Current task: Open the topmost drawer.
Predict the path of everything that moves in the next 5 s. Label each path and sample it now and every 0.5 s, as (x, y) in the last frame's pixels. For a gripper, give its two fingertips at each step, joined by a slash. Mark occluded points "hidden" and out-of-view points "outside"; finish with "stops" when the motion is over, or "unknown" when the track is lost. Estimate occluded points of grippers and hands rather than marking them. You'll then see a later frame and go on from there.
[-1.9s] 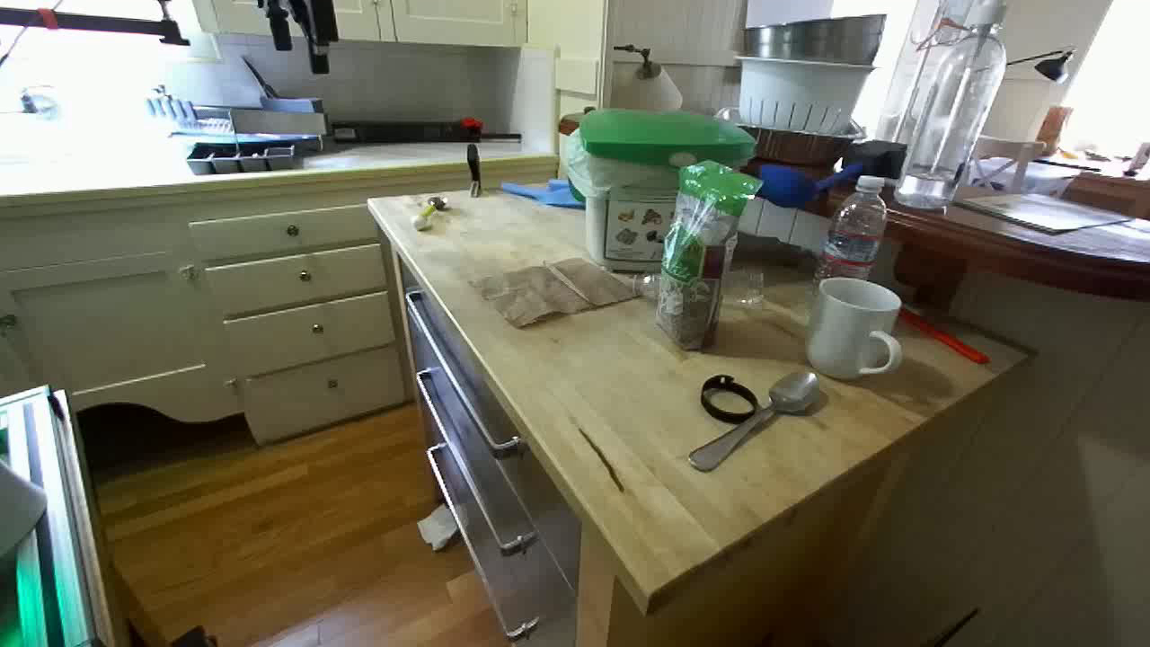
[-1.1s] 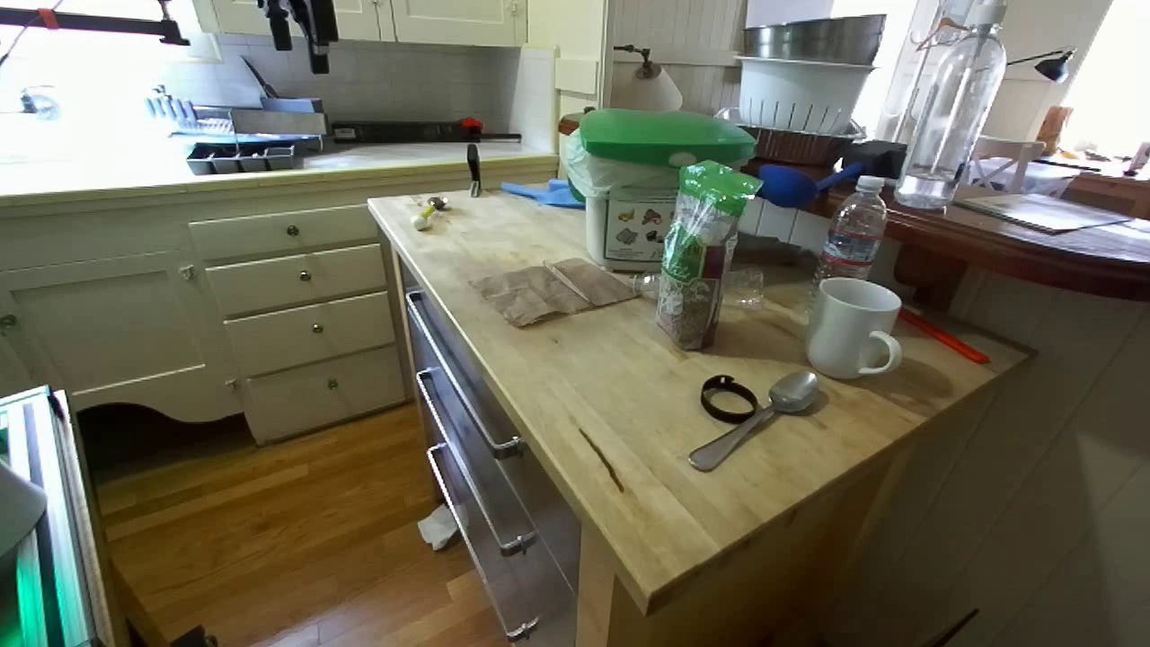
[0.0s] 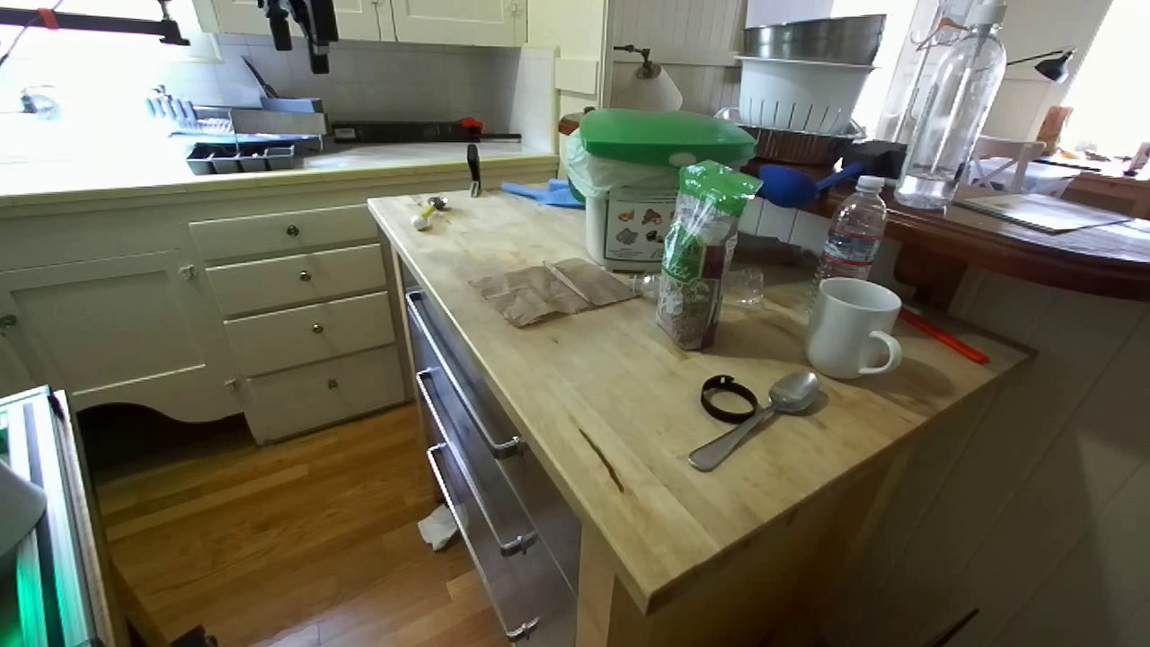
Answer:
gripper: (321, 74)/(286, 53) (318, 134)/(273, 113) (301, 174)/(250, 153) (301, 179)/(248, 164) (269, 228)/(206, 232) (296, 272)/(231, 287) (306, 265)/(242, 283) (316, 288)/(260, 318) (352, 305)/(298, 332) (358, 299)/(306, 327) (377, 322)/(323, 352)

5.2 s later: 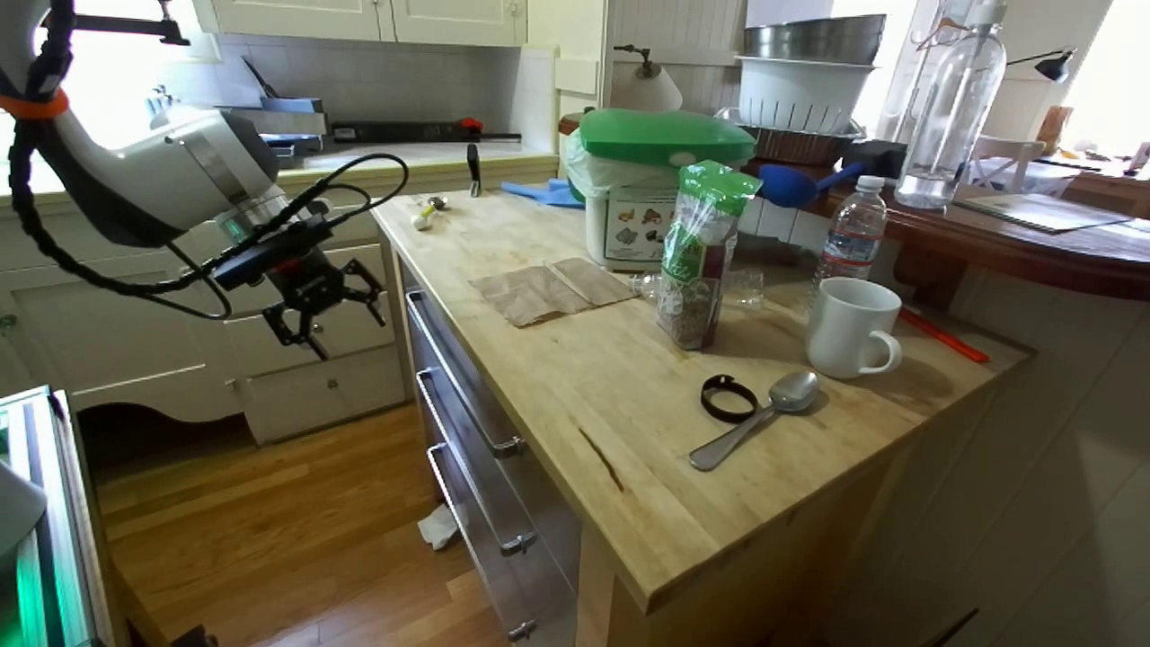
gripper: (383, 325)/(330, 357) (379, 333)/(329, 365) (384, 326)/(338, 362) (387, 324)/(349, 364) (404, 330)/(369, 370) (423, 337)/(388, 377) (423, 338)/(388, 378) (423, 337)/(388, 377) (429, 333)/(395, 373) (434, 345)/(400, 383) (442, 346)/(409, 384)

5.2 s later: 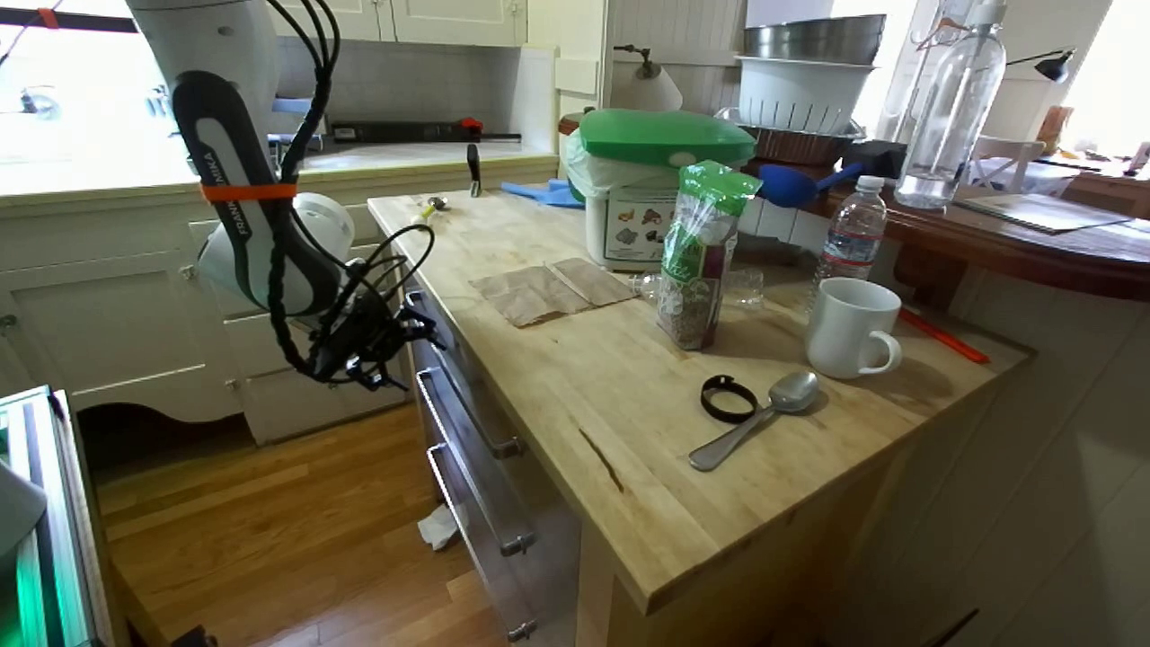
steel-fronted utensil drawer: (483, 412) (481, 413) (468, 425) (447, 441) (441, 443) (463, 432) (476, 419) (483, 412) stops
gripper: (443, 348)/(410, 385) (441, 349)/(408, 388) (417, 358)/(380, 396) (343, 382)/(293, 418) (329, 342)/(286, 380) (345, 258)/(317, 303) (364, 306)/(327, 344) (388, 343)/(347, 380) (424, 347)/(388, 386) (440, 358)/(405, 395) (419, 352)/(384, 391)

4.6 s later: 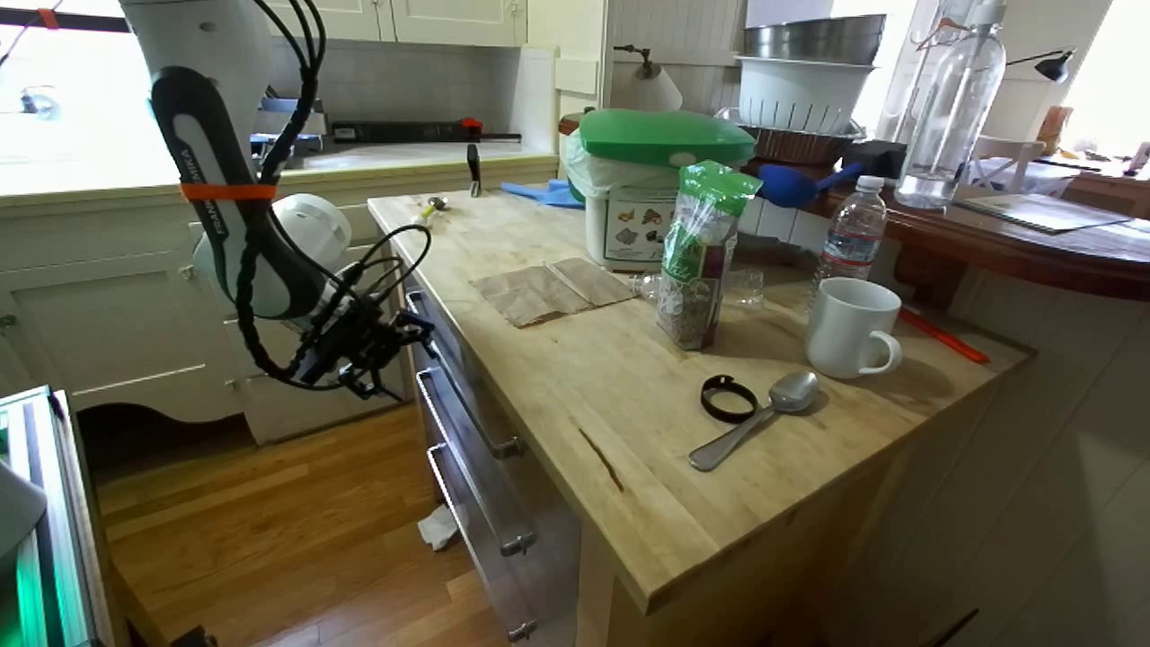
steel-fronted utensil drawer: (483, 412) (483, 412) (483, 412) (483, 412) (483, 412) (482, 413) (474, 421) (453, 437) (448, 442) (442, 444) (423, 447)
gripper: (439, 358)/(404, 395) (417, 348)/(383, 387) (428, 334)/(396, 375) (441, 341)/(408, 381) (447, 354)/(413, 393) (444, 357)/(407, 395) (424, 367)/(382, 404) (366, 385)/(316, 420) (356, 389)/(305, 424) (350, 390)/(299, 426) (300, 405)/(244, 441)

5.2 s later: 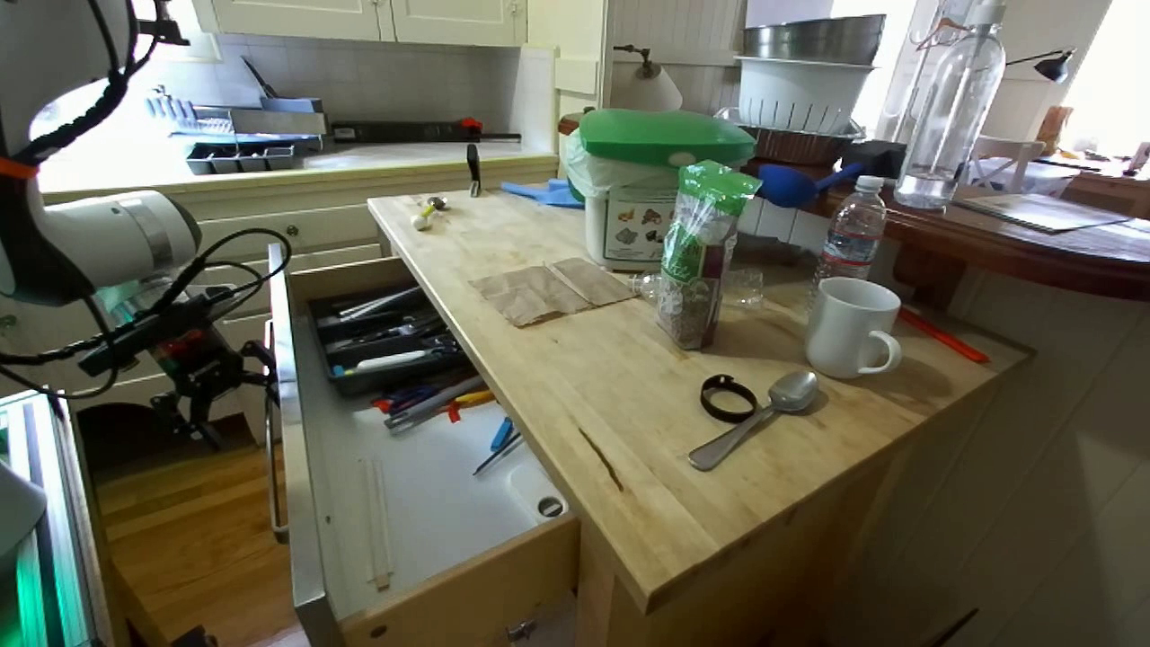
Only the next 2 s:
steel-fronted utensil drawer: (415, 449) (388, 451) (363, 453) (345, 455) (345, 455)
gripper: (286, 408)/(228, 445) (231, 391)/(172, 428) (182, 308)/(131, 356) (196, 215)/(167, 270) (288, 219)/(271, 270)

